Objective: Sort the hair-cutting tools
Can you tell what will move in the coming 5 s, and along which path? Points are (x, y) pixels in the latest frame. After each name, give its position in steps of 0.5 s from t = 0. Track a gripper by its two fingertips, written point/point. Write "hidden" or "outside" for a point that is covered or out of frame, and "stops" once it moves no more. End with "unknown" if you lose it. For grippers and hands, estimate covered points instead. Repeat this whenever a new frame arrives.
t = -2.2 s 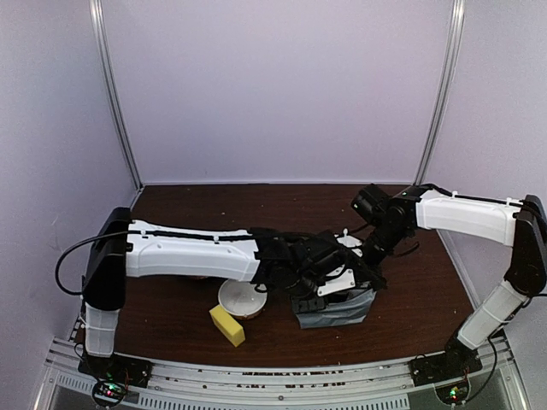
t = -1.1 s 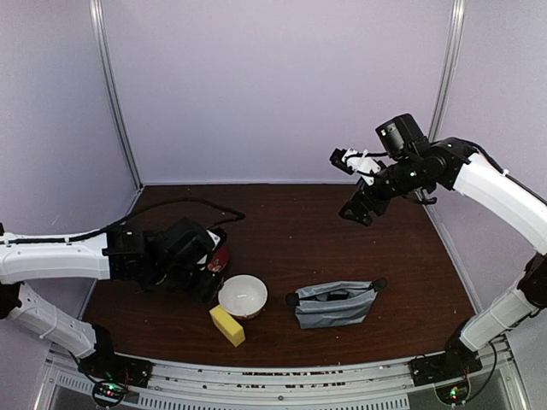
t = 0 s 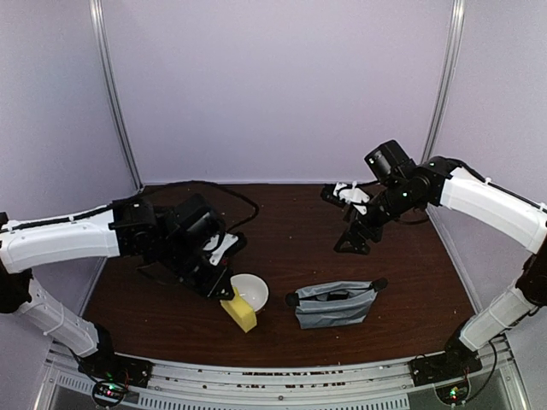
yellow sponge: (239, 309) (273, 241) (298, 203) (307, 195) (311, 198) (313, 230) (320, 244) (320, 243) (319, 235) (312, 227) (312, 232)
robot's left gripper: (231, 296)/(231, 297) (265, 205)/(266, 205) (285, 184)/(285, 184) (290, 190)/(290, 190) (276, 202)/(289, 213) (278, 208)/(291, 240) (310, 226)/(317, 255) (314, 230)/(319, 261) (313, 245)/(315, 255) (311, 235)/(313, 245) (312, 232)/(319, 257)
robot's right gripper: (336, 249)/(346, 219) (359, 207)/(373, 178) (330, 220)/(340, 190) (321, 204)/(323, 198) (331, 204)/(331, 203) (334, 235)/(334, 235) (342, 248)/(341, 248) (341, 249)/(341, 248) (341, 246)/(339, 231) (336, 250)/(333, 231) (333, 240)/(333, 240)

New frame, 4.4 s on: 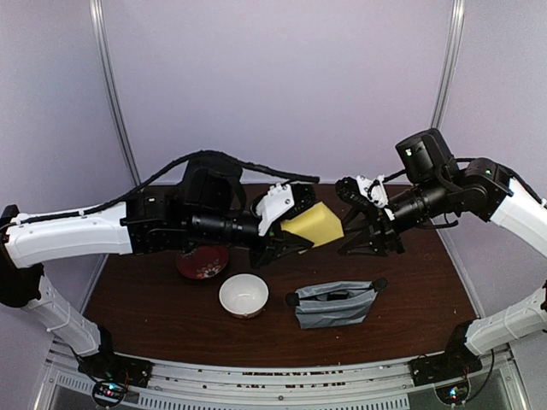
yellow sponge: (312, 226) (312, 231) (312, 235) (313, 237) (309, 236) (299, 232) (294, 231) (292, 233) (292, 235) (293, 245) (325, 304)
grey zippered pouch: (334, 304) (334, 304) (334, 304) (334, 304) (334, 304) (334, 304) (334, 303) (333, 302) (332, 302) (331, 304) (324, 312)
robot's left gripper: (309, 236)/(312, 245) (313, 233)/(318, 256) (321, 227)/(326, 250) (318, 234)/(323, 251) (319, 239)/(319, 241) (303, 240)/(303, 241) (300, 229)/(300, 230) (298, 234)/(299, 235) (299, 236)/(299, 237) (300, 244)/(301, 245) (326, 304)/(326, 306)
robot's right gripper: (339, 251)/(336, 232) (333, 237)/(333, 236) (329, 247)/(329, 246) (329, 247)/(329, 246) (331, 251)/(329, 241) (349, 279)/(350, 259) (343, 292)/(343, 270) (340, 287)/(340, 267) (339, 280)/(339, 270) (335, 279)/(335, 278) (327, 295)/(327, 295)

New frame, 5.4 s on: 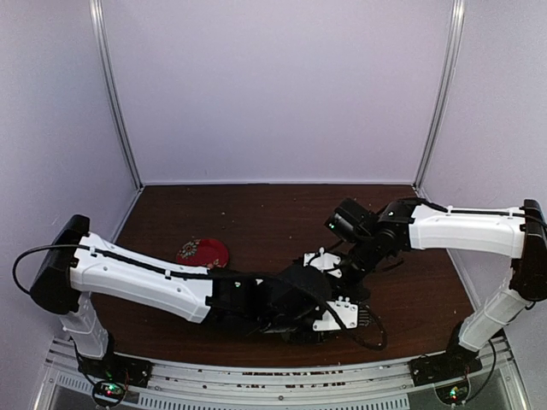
robot's left gripper: (336, 312)/(336, 313) (330, 300)/(330, 301) (316, 308)/(316, 309) (320, 312)/(320, 313) (317, 286)/(322, 325) (317, 254)/(325, 300) (307, 238)/(321, 270) (311, 261)/(322, 289) (313, 268)/(323, 288) (321, 275)/(327, 287) (323, 281)/(328, 289)
robot's right gripper: (323, 299)/(323, 298) (323, 297)/(323, 297) (324, 295)/(324, 295) (326, 295)/(326, 294) (341, 265)/(343, 255) (352, 287)/(353, 276) (358, 296)/(359, 283) (359, 301)/(360, 290) (358, 302)/(360, 292) (360, 298)/(363, 287) (366, 287)/(367, 287)

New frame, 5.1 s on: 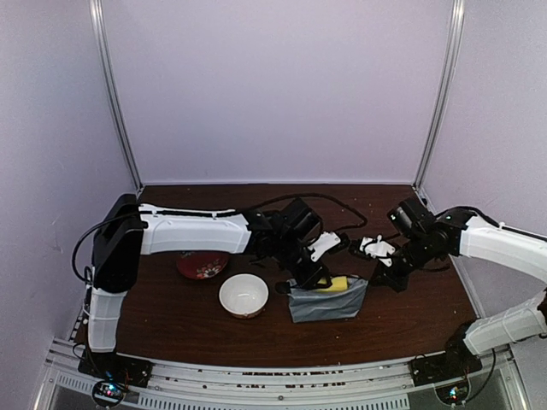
yellow sponge: (329, 286) (326, 284) (326, 283) (325, 281) (325, 281) (325, 281) (323, 281) (324, 274) stops
grey zippered pouch: (327, 299) (327, 296) (331, 294) (331, 294) (331, 294) (331, 294) (325, 287) (324, 281) (326, 279) stops
robot's left gripper: (324, 281)/(329, 288) (314, 282)/(323, 291) (300, 266)/(318, 286) (291, 255)/(310, 276) (277, 286)/(294, 291) (289, 296)/(300, 298) (298, 292)/(298, 292) (293, 285)/(294, 285) (290, 285)/(291, 286) stops
robot's right gripper: (371, 282)/(371, 282) (369, 270)/(369, 269) (372, 266)/(375, 261) (367, 264)/(374, 247) (339, 268)/(343, 253) (332, 276)/(336, 262) (329, 281)/(334, 269) (337, 270)/(343, 260) (350, 255)/(359, 238) (332, 267)/(339, 250) (327, 266)/(328, 265)

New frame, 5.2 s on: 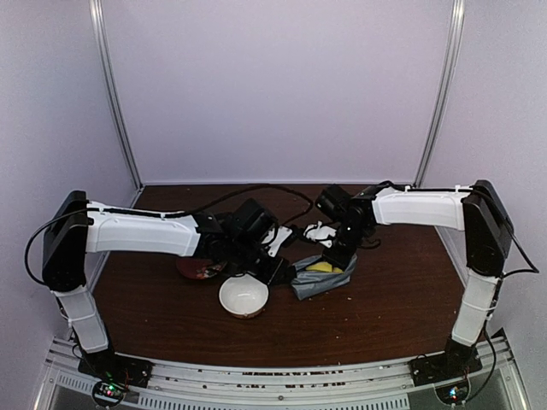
yellow sponge: (324, 270) (330, 277) (330, 278) (331, 274) (336, 270) (338, 270) (338, 270) (337, 271) (335, 273) stops
robot's left gripper: (289, 281)/(289, 281) (288, 282)/(289, 283) (284, 284)/(285, 284) (282, 284)/(283, 284) (284, 288)/(287, 291) (304, 229)/(316, 239) (318, 254)/(333, 271) (326, 258)/(338, 271) (327, 272)/(329, 274) (318, 260)/(329, 273) (328, 240)/(340, 245)
robot's right gripper: (332, 263)/(333, 263) (349, 280)/(356, 266) (363, 267)/(371, 256) (371, 263)/(371, 262) (380, 261)/(380, 261) (378, 261)/(378, 261) (375, 260)/(375, 260) (374, 260)/(374, 260) (376, 257)/(376, 257) (375, 259)/(375, 259) (372, 261)/(372, 261)

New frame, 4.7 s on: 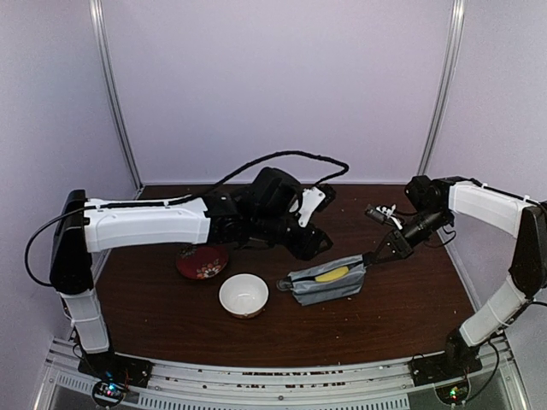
robot's left gripper: (317, 235)/(331, 247) (321, 234)/(337, 240) (318, 159)/(355, 190) (283, 95)/(330, 121) (325, 211)/(340, 224) (337, 274)/(345, 282) (340, 273)/(347, 280) (341, 264)/(345, 266) (348, 268)/(356, 271) (353, 270)/(359, 272) (359, 270)/(360, 271)
robot's right gripper: (372, 261)/(373, 261) (373, 261)/(374, 261) (392, 230)/(398, 222) (401, 192)/(427, 173) (380, 252)/(390, 243) (370, 269)/(377, 263) (366, 265)/(370, 262) (365, 266)/(366, 265) stops

